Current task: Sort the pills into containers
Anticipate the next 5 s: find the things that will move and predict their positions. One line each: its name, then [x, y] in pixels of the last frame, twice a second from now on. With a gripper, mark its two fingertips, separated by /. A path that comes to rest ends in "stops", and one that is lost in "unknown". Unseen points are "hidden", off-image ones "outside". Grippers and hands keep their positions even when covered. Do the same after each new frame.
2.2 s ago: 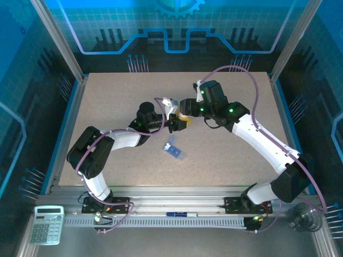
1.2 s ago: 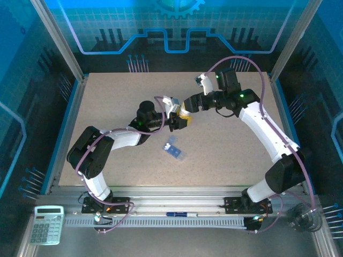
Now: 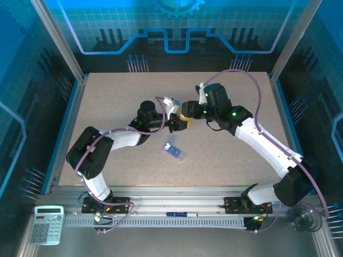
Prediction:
robot's right gripper: [183, 108]/[193, 108] [191, 102]/[202, 101] [182, 104]/[192, 101] [183, 106]/[188, 104] [184, 106]/[190, 107] [194, 101]/[207, 101] [185, 100]/[196, 97] [182, 104]/[188, 102] [183, 106]/[189, 106] [185, 105]/[197, 106] [188, 100]/[199, 97]

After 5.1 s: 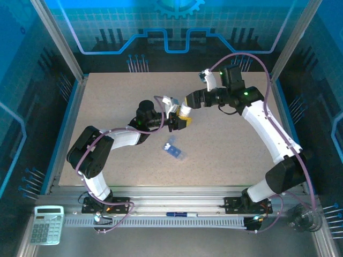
robot's right gripper: [186, 101]/[197, 97] [182, 104]/[191, 101] [183, 105]/[187, 104] [182, 105]/[189, 106] [190, 97]/[201, 97] [182, 106]/[192, 102] [183, 108]/[189, 105] [184, 109]/[189, 108] [184, 107]/[195, 106] [184, 97]/[195, 94] [181, 106]/[189, 103]

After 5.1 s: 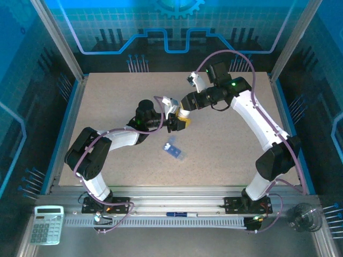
robot's right gripper: [182, 106]/[188, 104] [184, 108]/[190, 107] [185, 104]/[195, 106] [187, 104]/[197, 102] [181, 105]/[189, 101] [181, 107]/[186, 105] [182, 108]/[188, 108] [185, 105]/[197, 107] [184, 103]/[194, 99] [180, 107]/[188, 103] [182, 108]/[187, 106]

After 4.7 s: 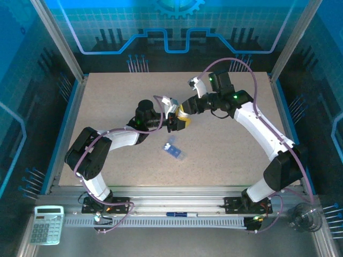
white pill bottle with orange label: [183, 112] [183, 114] [183, 112] [183, 112] [183, 112] [188, 110] [193, 109] [199, 109] hidden hidden hidden
robot's left gripper: [188, 115]/[190, 121] [188, 117]/[189, 123] [187, 115]/[189, 121] [188, 114]/[190, 121] [188, 114]/[190, 121] [187, 114]/[190, 120] [185, 110]/[190, 124] [181, 113]/[187, 127] [174, 110]/[183, 124] [168, 109]/[180, 122] [163, 108]/[176, 120]
robot's right gripper: [181, 107]/[186, 104] [182, 109]/[188, 108] [186, 107]/[199, 107] [188, 108]/[199, 104] [181, 106]/[190, 102] [180, 108]/[185, 106] [185, 103]/[191, 101] [201, 104]/[208, 104] [216, 117]/[223, 118] [216, 120]/[223, 121] [210, 123]/[223, 124]

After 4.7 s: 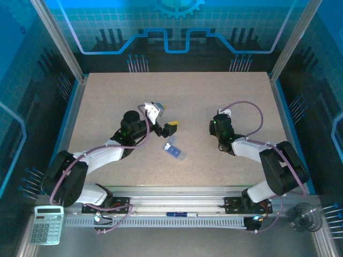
blue translucent pill organizer: [174, 151] [174, 151] [174, 151] [174, 151] [174, 151] [176, 148] [176, 146] [176, 146] [176, 145] [176, 144] [175, 141]
robot's left gripper: [165, 109]/[177, 122] [162, 107]/[175, 119] [157, 106]/[172, 116] [146, 105]/[163, 112] [142, 105]/[159, 109] [142, 105]/[159, 109] [144, 103]/[160, 107] [140, 103]/[156, 103] [140, 104]/[157, 104] [140, 106]/[157, 106] [140, 110]/[158, 110]
robot's right gripper: [214, 122]/[221, 123] [208, 122]/[222, 123] [196, 119]/[211, 115] [177, 154]/[190, 143] [173, 157]/[186, 147] [177, 150]/[189, 141] [177, 146]/[190, 137] [180, 149]/[194, 141] [181, 152]/[194, 144] [181, 147]/[194, 140] [179, 137]/[193, 131]

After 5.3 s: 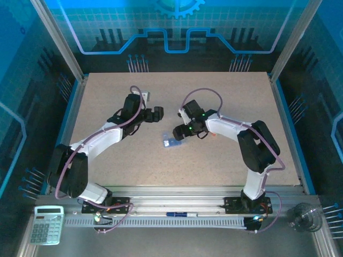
robot's left gripper: [143, 109]/[160, 111] [146, 112]/[160, 114] [156, 117]/[156, 117] [161, 128]/[161, 128] [162, 130]/[162, 130] [167, 135]/[167, 135] [165, 139]/[166, 139] [166, 142]/[166, 142] [166, 142]/[166, 142] [167, 144]/[167, 144] [165, 142]/[165, 142]

